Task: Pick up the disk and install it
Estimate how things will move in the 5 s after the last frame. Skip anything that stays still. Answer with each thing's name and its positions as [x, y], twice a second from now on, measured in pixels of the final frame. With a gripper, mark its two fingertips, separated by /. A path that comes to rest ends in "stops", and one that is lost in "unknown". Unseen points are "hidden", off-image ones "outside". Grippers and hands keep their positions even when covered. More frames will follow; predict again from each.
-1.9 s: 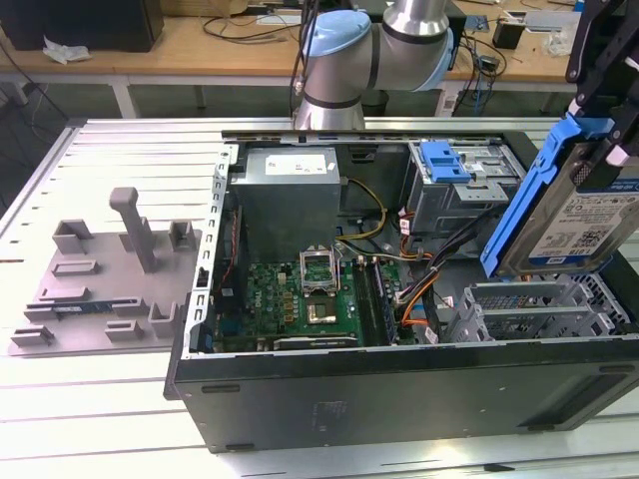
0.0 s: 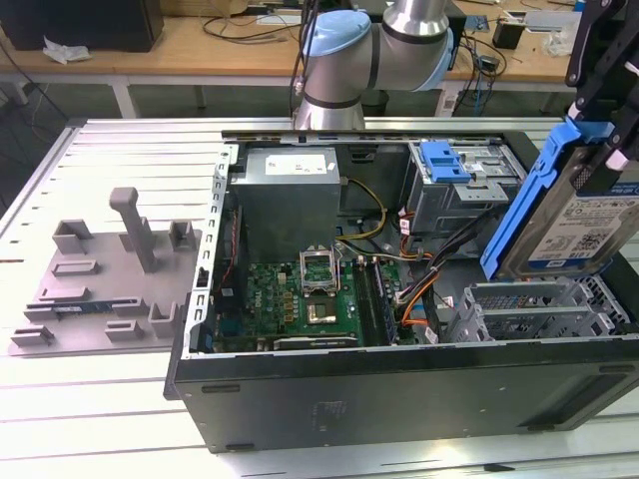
hard disk in blue caddy: [585, 203] [586, 204] [586, 207] [584, 211] [583, 215] [582, 219] [581, 223] [581, 224] [580, 226] [579, 229] [577, 231]
gripper: [566, 156]/[585, 181] [567, 158]/[586, 183] [567, 160]/[586, 185] [566, 162]/[585, 187] [565, 164]/[584, 190] [560, 175]/[579, 201] [559, 178]/[577, 203] [558, 180]/[577, 205] [558, 182]/[576, 208] [557, 185]/[575, 210] [555, 188]/[573, 214]

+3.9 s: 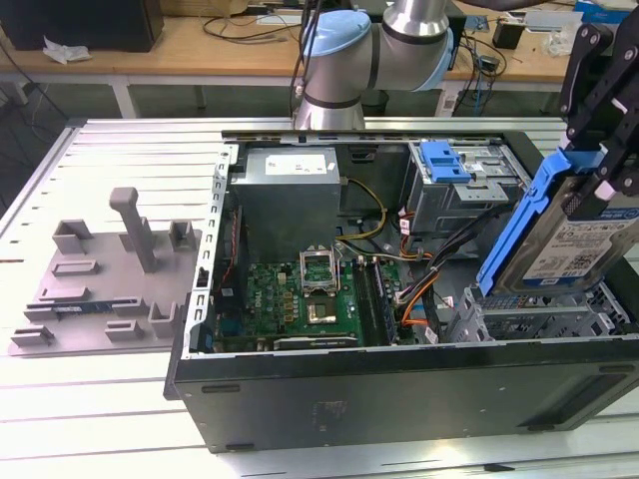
hard disk in blue caddy: [580, 226] [579, 228] [577, 231] [575, 234] [573, 237] [572, 240] [571, 242] [569, 245] [568, 248] [566, 251] [563, 255]
gripper: [558, 182]/[576, 207] [557, 184]/[575, 210] [556, 188]/[573, 213] [554, 190]/[572, 216] [553, 193]/[570, 219] [553, 197]/[570, 222] [551, 200]/[568, 225] [550, 202]/[566, 228] [548, 206]/[564, 231] [546, 210]/[562, 235] [543, 214]/[559, 239]

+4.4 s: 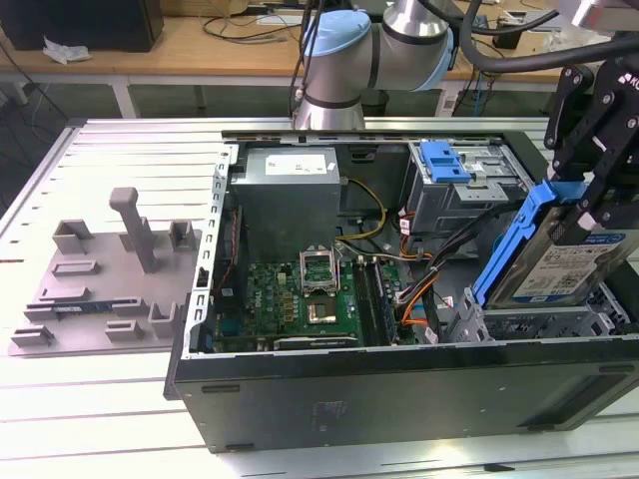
hard disk in blue caddy: [566, 250] [564, 254] [561, 258] [559, 262] [556, 266] [552, 272] [548, 278] [541, 286] [533, 294] [533, 294] [523, 308]
gripper: [546, 209]/[562, 234] [544, 213]/[560, 238] [542, 217]/[557, 243] [539, 222]/[554, 247] [536, 227]/[551, 252] [532, 234]/[546, 259] [528, 240]/[542, 265] [524, 247]/[538, 272] [522, 244]/[539, 276] [522, 244]/[539, 276] [524, 239]/[541, 270]

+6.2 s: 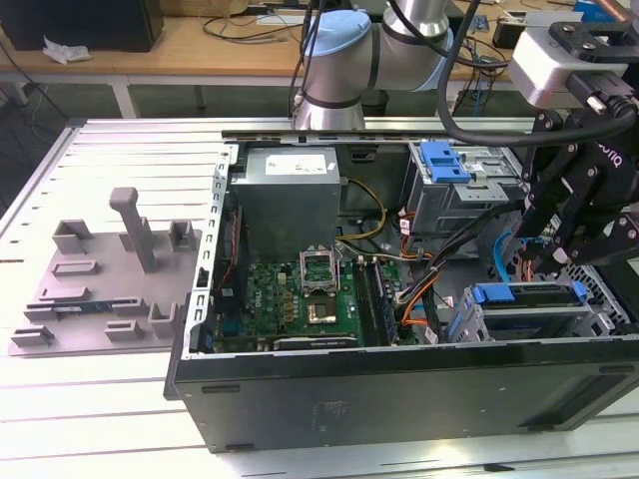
gripper: [526, 233]/[543, 265] [526, 233]/[543, 265] [526, 233]/[543, 264] [517, 218]/[534, 247] [511, 205]/[526, 232] [503, 190]/[518, 214] [498, 174]/[512, 196] [494, 162]/[508, 181] stops

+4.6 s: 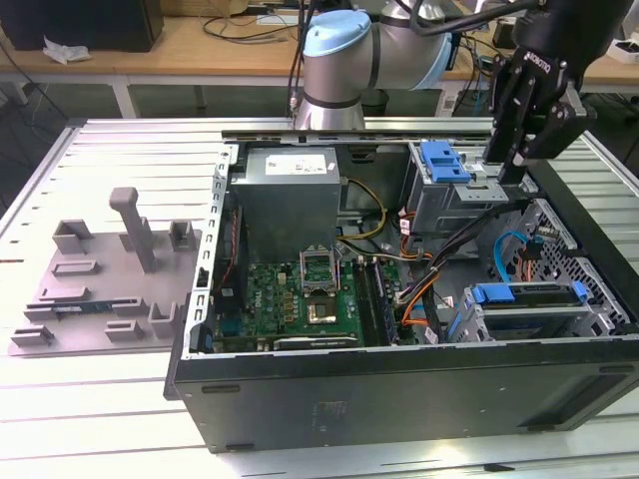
gripper: [495, 160]/[508, 179] [500, 160]/[514, 179] [511, 163]/[527, 181] [530, 167]/[547, 184] [549, 175]/[569, 190] [563, 183]/[586, 196] [563, 183]/[587, 193] [556, 184]/[579, 194] [553, 187]/[573, 197] [546, 190]/[564, 200] [543, 193]/[559, 203]

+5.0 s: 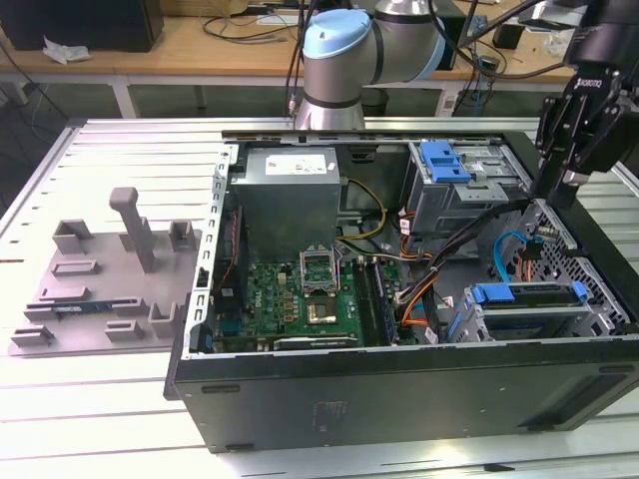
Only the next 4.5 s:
gripper: [543, 193]/[559, 203] [547, 196]/[563, 205] [545, 201]/[560, 211] [544, 206]/[558, 216] [543, 211]/[557, 222] [543, 218]/[556, 229] [544, 221]/[554, 229] stops

